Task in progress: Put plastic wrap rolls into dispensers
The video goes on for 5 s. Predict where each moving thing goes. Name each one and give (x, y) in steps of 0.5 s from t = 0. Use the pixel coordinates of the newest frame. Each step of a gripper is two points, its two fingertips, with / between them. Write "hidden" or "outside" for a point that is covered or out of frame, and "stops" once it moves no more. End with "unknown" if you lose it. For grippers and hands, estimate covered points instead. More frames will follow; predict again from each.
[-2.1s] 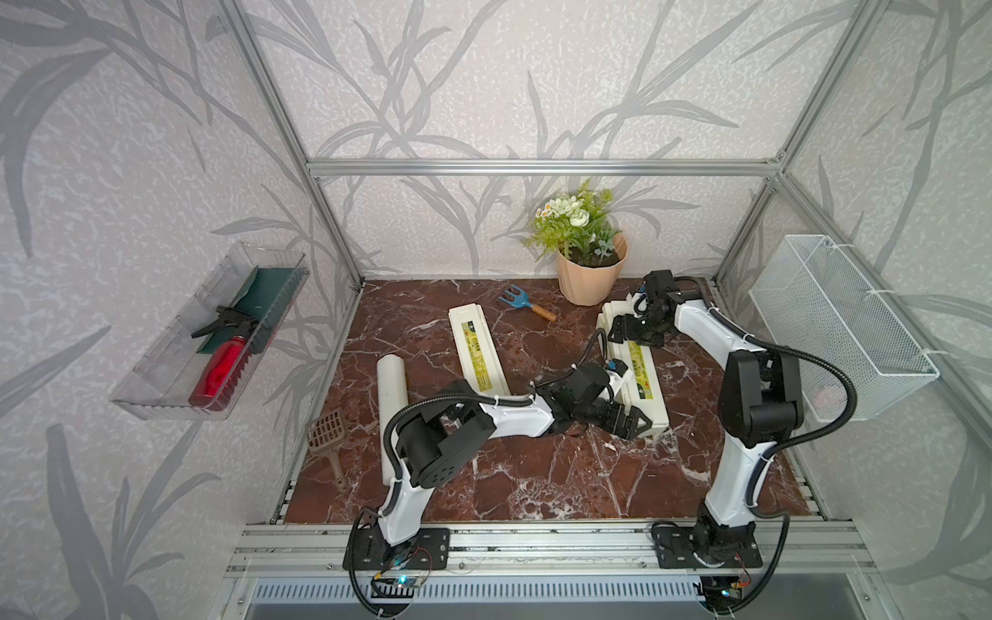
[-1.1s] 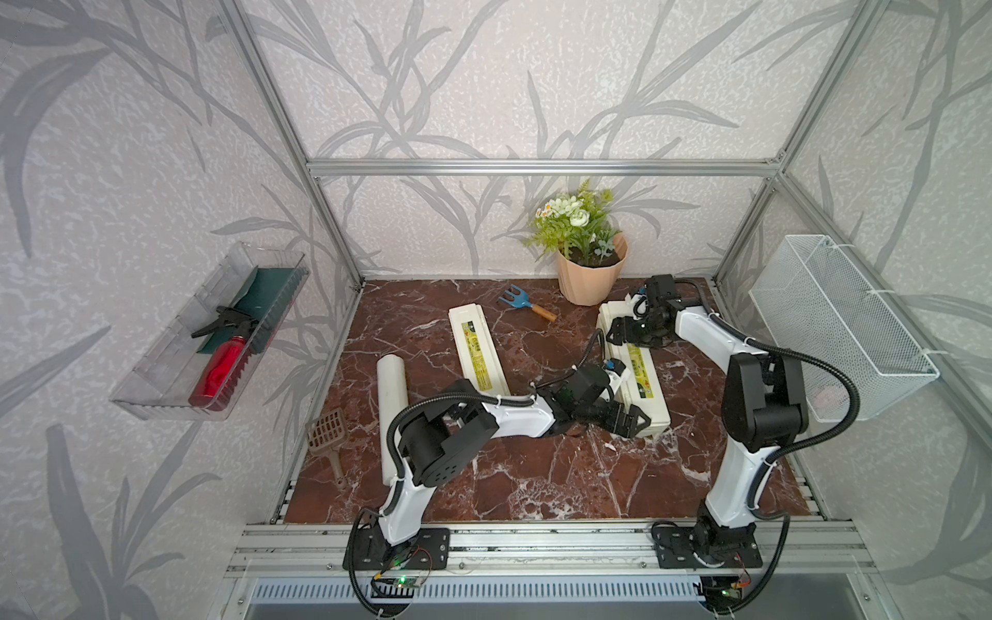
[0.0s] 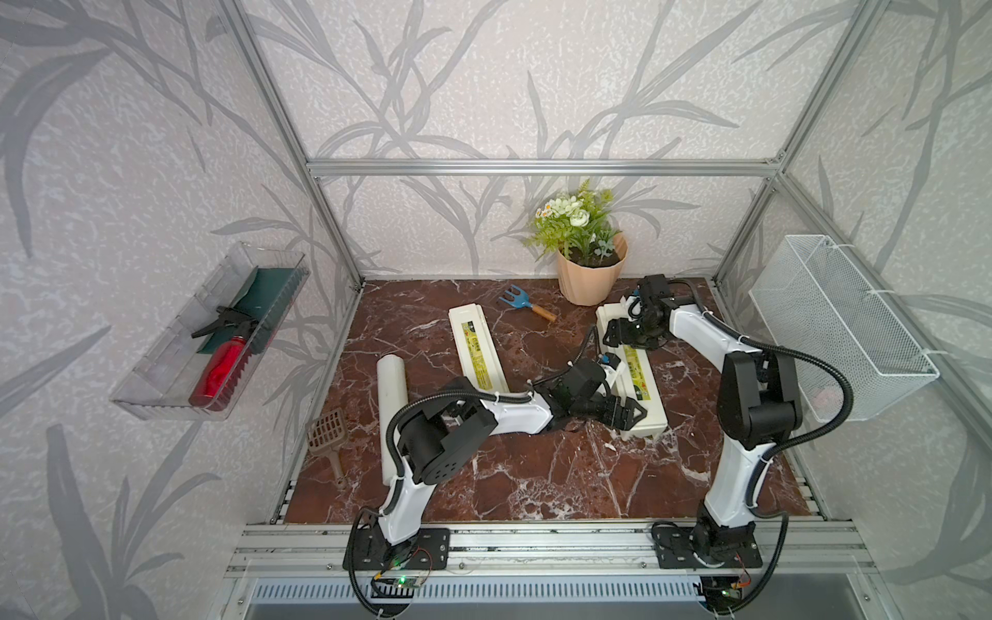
robot's left gripper: (615, 401)/(644, 412) (619, 399)/(645, 409) (622, 399)/(647, 408) (619, 394)/(644, 403) (617, 392)/(642, 401) (613, 392)/(637, 400) (606, 388)/(630, 394) (600, 383)/(624, 390) (600, 383)/(625, 390) (601, 365)/(627, 374) (613, 344)/(636, 350)
robot's right gripper: (604, 341)/(630, 344) (605, 341)/(631, 343) (605, 335)/(636, 341) (628, 336)/(657, 346) (636, 389)/(658, 406) (639, 395)/(654, 409) (626, 405)/(637, 417) (613, 407)/(621, 417) (641, 384)/(658, 404) (652, 346)/(662, 367) (652, 328)/(660, 346)

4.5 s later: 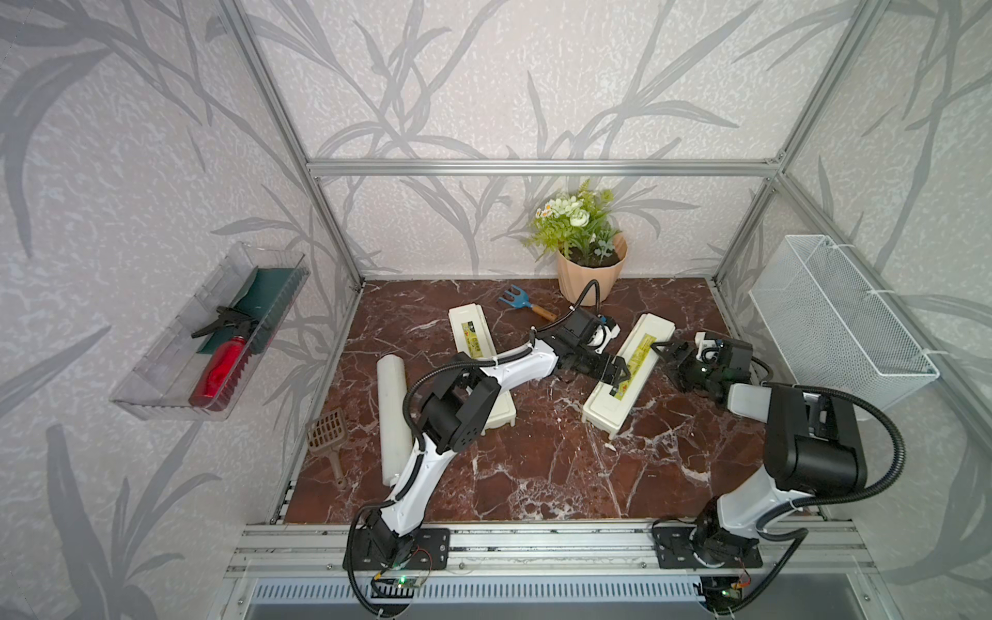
robot's left gripper: (601, 365)/(627, 374) (613, 344)/(636, 350) (617, 346)/(639, 351) (616, 349)/(637, 352) (606, 361)/(628, 362) (560, 329)/(581, 323) (568, 331)/(588, 323) (572, 335)/(591, 327) (583, 334)/(601, 328) (584, 329)/(596, 325) (577, 332)/(605, 332)
robot's right gripper: (652, 346)/(662, 367) (652, 328)/(660, 346) (646, 327)/(653, 343) (638, 316)/(644, 326) (619, 316)/(630, 327) (607, 330)/(617, 339) (606, 334)/(616, 343) (607, 334)/(617, 344) (605, 335)/(615, 345) (606, 335)/(615, 344) (611, 339)/(627, 354)

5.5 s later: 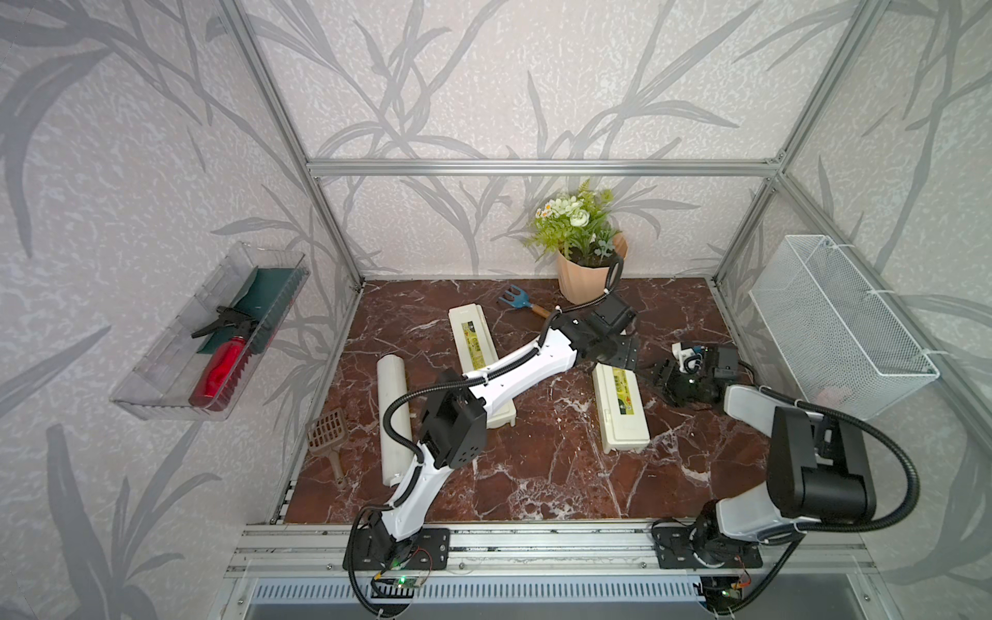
cream dispenser with yellow label: (617, 383) (617, 383) (604, 383) (603, 383) (601, 383) (601, 381) (603, 381) (598, 379) (592, 375) (581, 375) (581, 375)
robot's left gripper: (595, 345)/(631, 352) (591, 367)/(626, 374) (596, 370)/(631, 377) (590, 372)/(623, 384) (592, 375)/(620, 384) (592, 372)/(620, 380) (593, 373)/(621, 378) (583, 366)/(614, 370) (550, 320)/(585, 323) (539, 341)/(570, 347) (497, 344)/(530, 347)
robot's right gripper: (635, 371)/(647, 386) (643, 384)/(657, 398) (622, 398)/(636, 409) (622, 398)/(636, 409) (624, 392)/(639, 403) (629, 384)/(640, 391) (625, 369)/(629, 372) (612, 362)/(616, 364) (588, 346)/(592, 348) (604, 341)/(613, 345) (612, 362)/(623, 366)

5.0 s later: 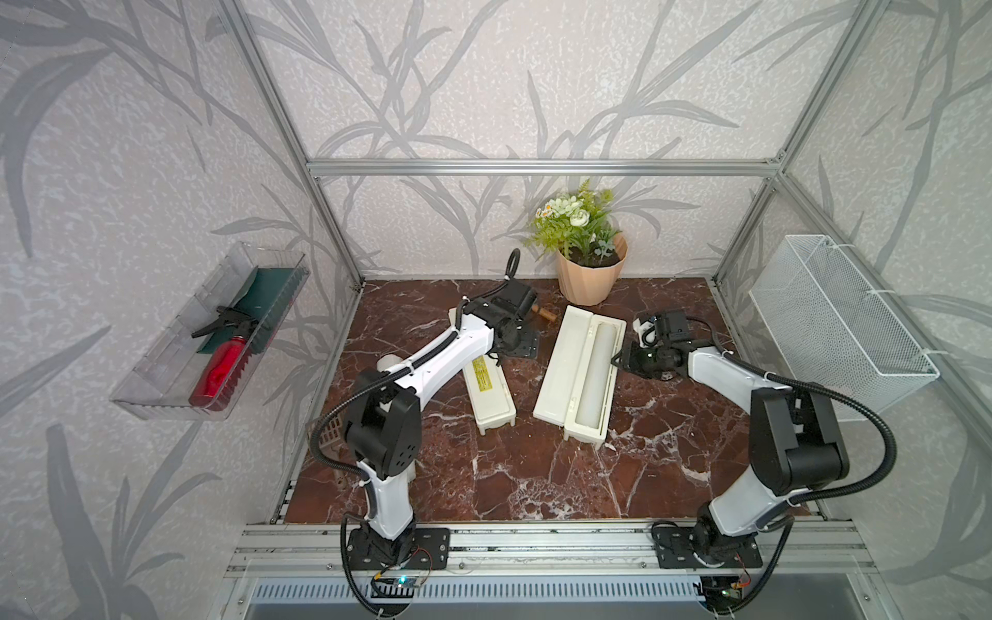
cream dispenser with yellow label: (581, 375) (581, 374) (581, 374) (581, 374) (587, 374) (599, 374) (611, 374) stops
cream dispenser with yellow label: (482, 366) (482, 366) (483, 366) (484, 366) (489, 372) (501, 383) (512, 394) stops
white plastic wrap roll: (597, 377) (597, 374) (597, 374) (597, 374) (603, 374) (614, 374) (625, 374) stops
robot's left gripper: (497, 344)/(530, 347) (448, 348)/(484, 344) (441, 356)/(479, 352) (455, 355)/(492, 348) (463, 356)/(494, 351) (471, 365)/(499, 360) (493, 390)/(521, 382) (463, 354)/(501, 343) (421, 345)/(457, 329) stops
robot's right gripper: (612, 362)/(623, 366) (608, 350)/(619, 352) (606, 321)/(620, 322) (551, 343)/(567, 341) (514, 363)/(531, 362) (526, 366)/(543, 362) (549, 367)/(569, 361) (522, 359)/(555, 350) (474, 353)/(510, 345) (486, 367)/(522, 355) (489, 364)/(525, 356)

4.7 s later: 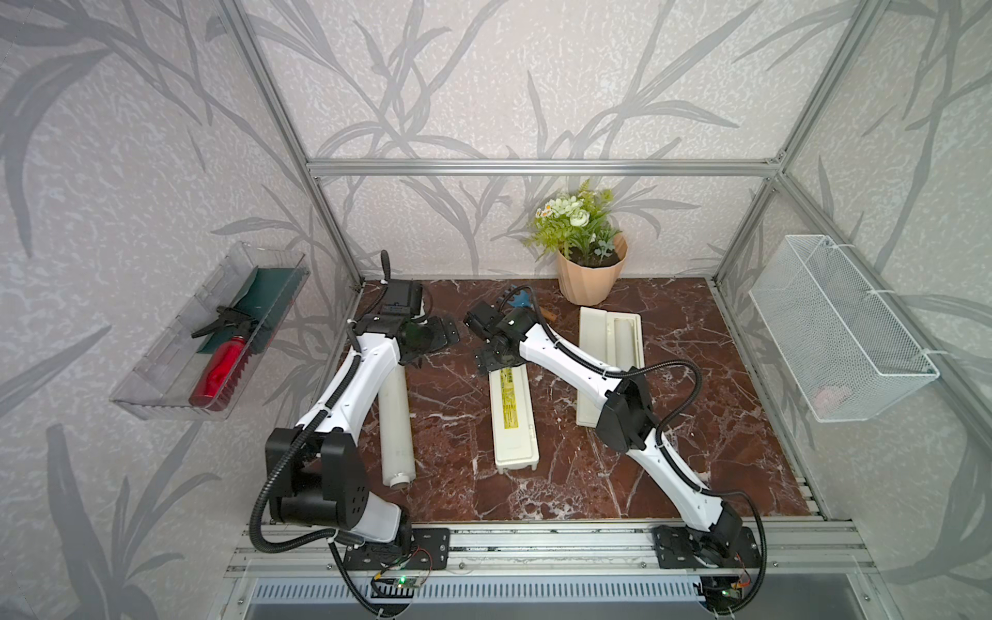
cream dispenser with yellow label: (511, 400) (513, 395) (514, 389) (509, 355) (509, 336) (513, 348) (514, 357) stops
robot's left gripper: (420, 349)/(456, 333) (423, 348)/(458, 332) (423, 344)/(458, 331) (416, 323)/(452, 329) (433, 296)/(460, 324) (448, 314)/(469, 348) (447, 321)/(468, 356) (449, 330)/(470, 367) (461, 337)/(478, 371) stops
robot's right gripper: (487, 364)/(523, 354) (488, 364)/(524, 357) (487, 364)/(519, 355) (482, 319)/(507, 303) (484, 329)/(492, 303) (494, 350)/(494, 321) (498, 366)/(493, 335) (496, 370)/(487, 336) (495, 374)/(483, 339) stops

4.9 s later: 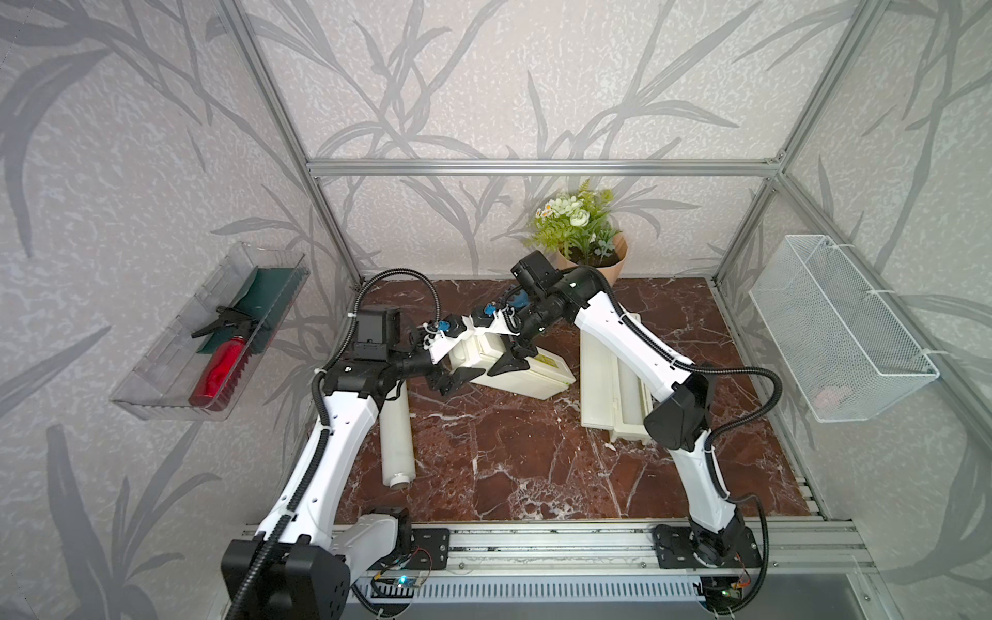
cream dispenser with yellow label: (510, 361) (510, 358) (512, 355) (516, 353) (520, 354) (521, 352) (521, 350) (519, 348) (516, 345) stops
robot's right gripper: (488, 374)/(477, 339) (486, 369)/(476, 336) (491, 357)/(481, 324) (492, 359)/(487, 325) (494, 360)/(491, 327) (491, 364)/(494, 326) (493, 359)/(500, 320) (495, 355)/(504, 318) (494, 344)/(503, 316) (495, 333)/(502, 313) (493, 327)/(500, 310)

